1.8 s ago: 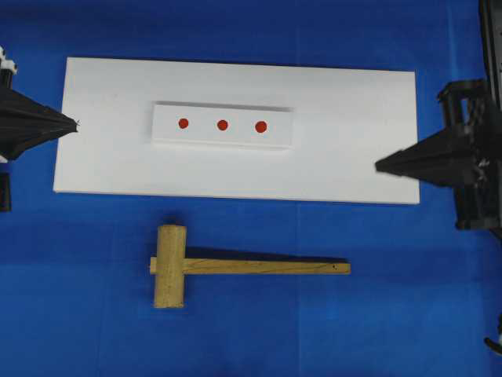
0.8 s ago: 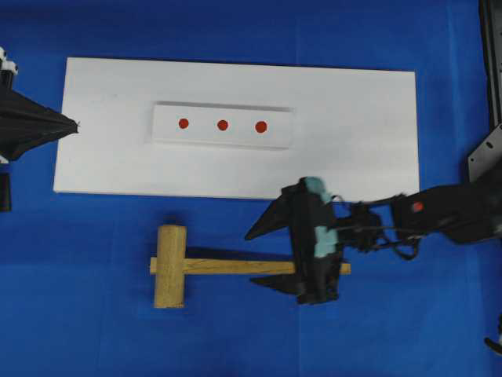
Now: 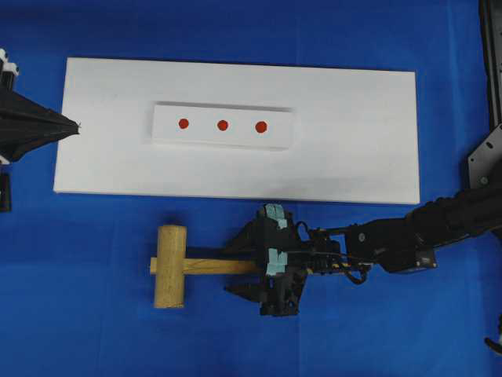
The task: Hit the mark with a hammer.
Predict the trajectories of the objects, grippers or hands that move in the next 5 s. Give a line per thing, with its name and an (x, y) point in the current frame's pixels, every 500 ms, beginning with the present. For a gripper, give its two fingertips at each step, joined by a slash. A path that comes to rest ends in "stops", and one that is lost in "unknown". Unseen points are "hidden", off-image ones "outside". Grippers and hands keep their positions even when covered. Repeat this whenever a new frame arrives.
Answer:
wooden mallet: (250, 267) (250, 269) (262, 269) (259, 217) (255, 170) (251, 145) (247, 120) (243, 116) stops
left gripper: (79, 125)/(79, 132) (79, 125)/(79, 132) (80, 126)/(80, 134) (79, 127)/(79, 134) (78, 127)/(78, 134) (77, 125)/(77, 132) (77, 123)/(77, 131) (77, 123)/(77, 131) (81, 106)/(78, 138) (102, 91)/(99, 137) (126, 90)/(126, 131)
right gripper: (222, 251)/(224, 288) (225, 256)/(224, 276) (227, 258)/(228, 278) (225, 207)/(225, 226) (222, 161)/(222, 179) (216, 134)/(220, 155) (211, 108)/(217, 131) (206, 105)/(214, 128) stops

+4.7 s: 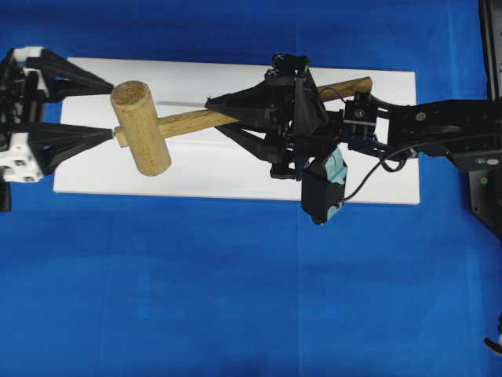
wooden mallet: (243, 115) (243, 113) (242, 112) (240, 113) (234, 126) (230, 139) (230, 139) (230, 135) (230, 135) (233, 137) (253, 143)
left gripper: (115, 89)/(113, 134) (134, 91)/(134, 128) (154, 93)/(155, 122) (161, 94)/(163, 121) (160, 103)/(161, 134) (160, 115)/(160, 151) (160, 115)/(160, 151) (160, 113)/(160, 149) (160, 113)/(160, 149) (145, 108)/(143, 157) (98, 108)/(95, 160)
right gripper: (206, 104)/(213, 126) (205, 102)/(213, 125) (205, 101)/(213, 123) (207, 101)/(215, 132) (216, 103)/(223, 147) (222, 109)/(228, 155) (224, 118)/(228, 163) (225, 128)/(226, 143) (225, 128)/(225, 143) (227, 130)/(228, 144) (248, 136)/(249, 149)

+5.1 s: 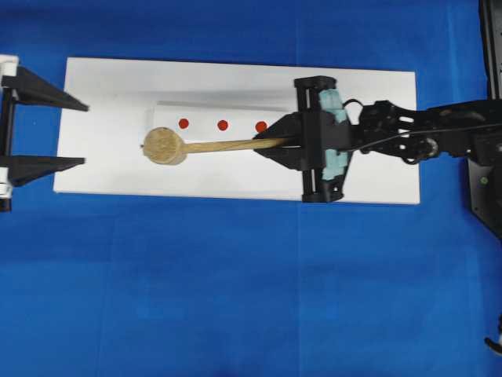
wooden mallet: (257, 145) (269, 143) (270, 106) (266, 109) (267, 118) (268, 113) (306, 103) (305, 121) (317, 121) (353, 111) (351, 135)
left gripper: (89, 108)/(85, 160) (67, 111)/(64, 163) stops
right gripper: (253, 137)/(253, 150) (264, 137)/(264, 150) (266, 100)/(263, 113) (262, 102)/(258, 115) (263, 113)/(260, 127) (265, 106)/(261, 121) (306, 97)/(300, 111) (302, 115)/(297, 129) (312, 115)/(306, 129) (348, 105)/(341, 119) (345, 129)/(339, 143)

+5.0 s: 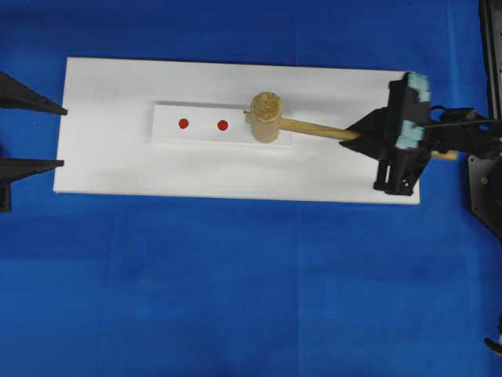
wooden mallet: (351, 135) (354, 125) (357, 115) (301, 123) (257, 130) (242, 133) (242, 133) (242, 133) (242, 133) (240, 135) (232, 141)
left gripper: (67, 112)/(64, 163) (67, 112)/(64, 163) (67, 112)/(64, 163) (67, 112)/(64, 163) (68, 111)/(65, 162) (86, 104)/(85, 156) (132, 97)/(135, 146) (159, 97)/(163, 142) (164, 102)/(166, 140) (166, 105)/(168, 138) (162, 111)/(166, 140)
right gripper: (345, 129)/(339, 143) (350, 119)/(343, 134) (355, 109)/(347, 124) (300, 117)/(294, 132) (254, 123)/(249, 138) (237, 126)/(234, 141) (237, 126)/(234, 141) (237, 126)/(234, 141) (237, 127)/(234, 142) (237, 126)/(233, 146) (234, 117)/(231, 162)

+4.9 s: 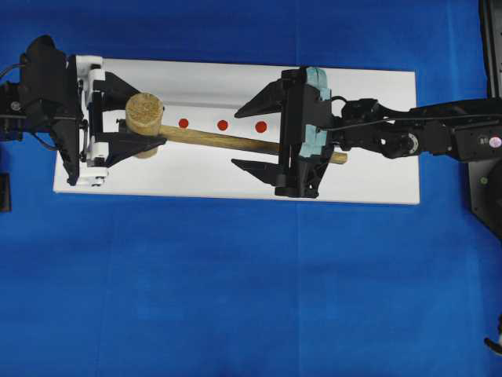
wooden mallet: (233, 141) (227, 138) (226, 141) (225, 148) (225, 150) (225, 150) (245, 153) (262, 155) (257, 204) (252, 236) (248, 257)
left gripper: (162, 108)/(166, 140) (157, 131)/(164, 139) (154, 139)/(158, 142) (152, 146)/(156, 147) (152, 145)/(156, 147) (152, 144)/(155, 145) (132, 140)/(134, 144) (106, 139)/(107, 143) (99, 123)/(105, 142) (100, 111)/(107, 143) (102, 103)/(107, 144)
right gripper: (235, 116)/(231, 161) (230, 119)/(230, 165) (228, 123)/(229, 168) (224, 136)/(227, 159) (224, 140)/(226, 157) (224, 140)/(226, 158) (243, 143)/(245, 161) (261, 145)/(262, 162) (259, 192)/(260, 212) (252, 224)/(252, 243) (244, 247)/(245, 264)

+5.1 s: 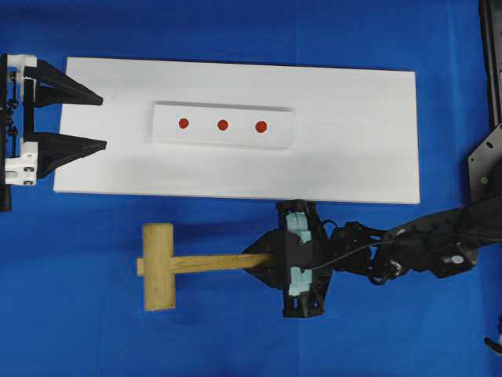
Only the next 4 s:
left gripper: (103, 101)/(107, 145) (103, 101)/(107, 145) (103, 101)/(107, 145) (103, 101)/(106, 145) (102, 101)/(105, 145) (96, 99)/(99, 143) (89, 97)/(92, 143) (76, 96)/(78, 144) (61, 92)/(62, 144)
right gripper: (242, 252)/(243, 269) (245, 254)/(246, 271) (248, 253)/(247, 273) (247, 250)/(247, 278) (243, 243)/(246, 277) (250, 187)/(249, 222) (260, 122)/(253, 159) (297, 99)/(293, 137) (345, 93)/(344, 134)

